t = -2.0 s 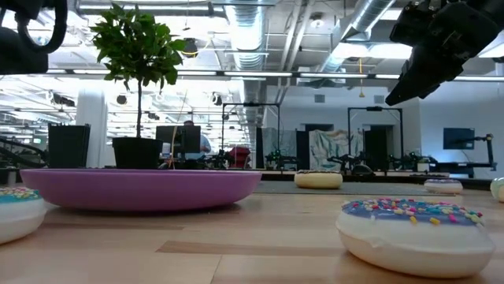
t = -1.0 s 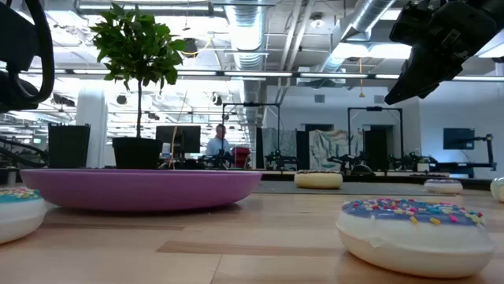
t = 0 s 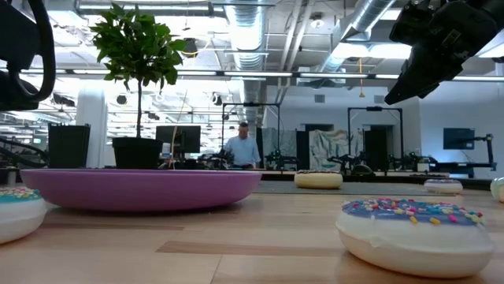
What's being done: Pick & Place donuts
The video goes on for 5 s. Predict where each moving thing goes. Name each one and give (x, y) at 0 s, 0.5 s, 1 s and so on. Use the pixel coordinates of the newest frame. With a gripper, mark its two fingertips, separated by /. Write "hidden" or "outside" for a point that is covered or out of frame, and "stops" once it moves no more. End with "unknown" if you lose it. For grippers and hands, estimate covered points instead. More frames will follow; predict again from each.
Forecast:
large donut with light blue icing: hidden hidden (17, 87) (107, 103) (168, 139) (168, 157) (165, 164) (162, 178) stops
robot's left gripper: outside outside outside (142, 122)/(141, 117) (184, 144)/(184, 141) (174, 168)/(174, 166) (167, 171)/(166, 169) (162, 171)/(162, 170) (165, 159)/(166, 155) (176, 109)/(177, 97) (147, 92)/(143, 85)
robot's right gripper: (386, 103)/(386, 103) (386, 103)/(386, 103) (386, 103)/(386, 103) (386, 103)/(386, 103) (386, 103)/(386, 103) (387, 104)/(387, 104) (387, 104)/(387, 104) (387, 103)/(387, 103) (386, 102)/(386, 102) (378, 92)/(378, 92) (343, 59)/(343, 59)

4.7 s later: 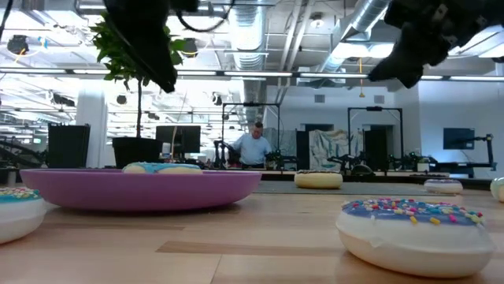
chocolate donut with sprinkles: (318, 180) (318, 180) (318, 180) (318, 180) (318, 180) (318, 180) (318, 180) (315, 180) (317, 174) (311, 146) (276, 112)
robot's left gripper: (172, 92)/(172, 85) (126, 99)/(119, 91) (92, 96)/(82, 89) (79, 91)/(68, 83) (88, 75)/(77, 66) (100, 69)/(91, 60) stops
robot's right gripper: (367, 77)/(367, 77) (324, 63)/(324, 63) (299, 100)/(299, 100) (354, 116)/(354, 116) (355, 123)/(361, 125) (313, 141)/(329, 145) (323, 177)/(335, 177) (313, 185)/(326, 185) (319, 185)/(324, 185) (316, 150)/(321, 152) (267, 109)/(272, 116)

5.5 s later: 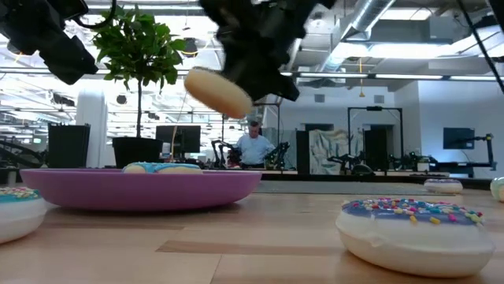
large donut with light blue icing: (162, 178) (162, 178) (162, 178) (162, 178) (162, 178) (162, 178) (162, 178) (163, 178) (180, 178) stops
chocolate donut with sprinkles: (218, 92) (177, 84) (209, 110) (206, 114) (198, 129) (202, 148) (201, 159) (204, 164) (220, 163) stops
purple plate: (141, 189) (141, 189) (141, 189) (141, 189) (141, 189) (141, 189) (141, 189) (143, 189) (163, 190) stops
robot's left gripper: (97, 72)/(87, 62) (91, 74)/(81, 64) (91, 74)/(81, 65) (90, 76)/(79, 67) (87, 82)/(76, 73) (87, 81)/(76, 73) (87, 81)/(76, 73) (87, 81)/(76, 73) (87, 81)/(76, 73) (88, 80)/(77, 72) (83, 77)/(71, 67)
robot's right gripper: (218, 108)/(226, 115) (179, 99)/(187, 106) (212, 127)/(218, 132) (210, 131)/(219, 136) (207, 148)/(220, 154) (212, 167)/(226, 172) (206, 165)/(233, 174) (219, 163)/(253, 174) (235, 150)/(271, 164) (239, 118)/(268, 129) (263, 92)/(284, 99)

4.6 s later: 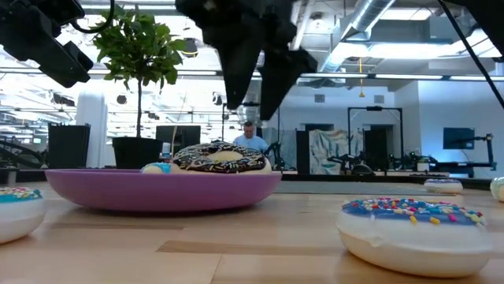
robot's left gripper: (88, 80)/(77, 71) (86, 71)/(74, 61) (116, 64)/(105, 54) (148, 45)/(141, 37) (35, 109)/outside (38, 128)/(2, 121) (43, 132)/outside (45, 135)/outside (34, 154)/outside outside (30, 208)/outside
robot's right gripper: (238, 111)/(265, 120) (288, 93)/(305, 96) (382, 83)/(386, 82) (445, 111)/(440, 126) (434, 128)/(430, 136) (428, 143)/(427, 147) (420, 145)/(420, 150) stops

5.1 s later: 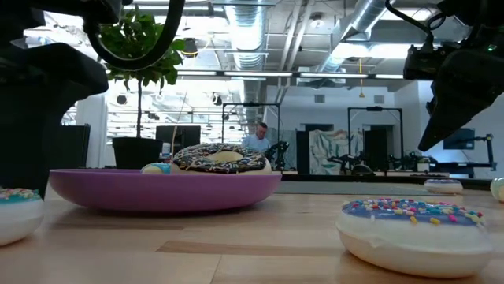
small teal donut with sprinkles: (6, 217) (9, 207) (12, 196) (71, 89) (164, 86) (192, 121) (207, 132) hidden hidden hidden hidden
robot's left gripper: (29, 208)/outside (18, 213)/outside (15, 199)/outside (64, 83)/outside (167, 85)/(139, 97) (206, 118)/(194, 124) (220, 131)/(216, 137) (226, 157)/(222, 163) (234, 164)/(233, 168) (234, 167)/(233, 171) (232, 166)/(232, 172)
robot's right gripper: (423, 147)/(421, 151) (423, 147)/(421, 151) (423, 147)/(421, 151) (422, 147)/(420, 151) (406, 135)/(407, 143) (387, 135)/(394, 143) (368, 133)/(381, 143) (359, 130)/(374, 140) stops

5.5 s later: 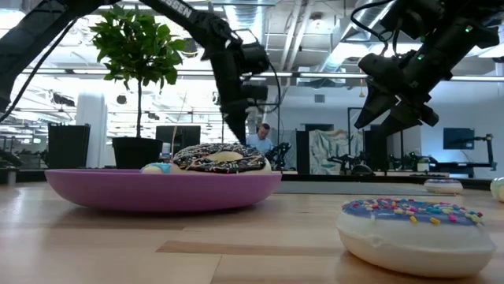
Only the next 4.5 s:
robot's left gripper: (242, 141)/(242, 145) (253, 126)/(255, 118) (227, 115)/(236, 105) (186, 86)/(193, 70) (162, 63)/(160, 52) (156, 92)/(151, 72) (152, 86)/(146, 62) stops
robot's right gripper: (357, 129)/(372, 139) (356, 129)/(372, 139) (356, 130)/(372, 139) (345, 119)/(360, 131) (337, 97)/(352, 108) (403, 147)/(423, 146) (408, 161)/(429, 161) (414, 168)/(434, 167) (423, 179)/(440, 175) (427, 178)/(443, 174)

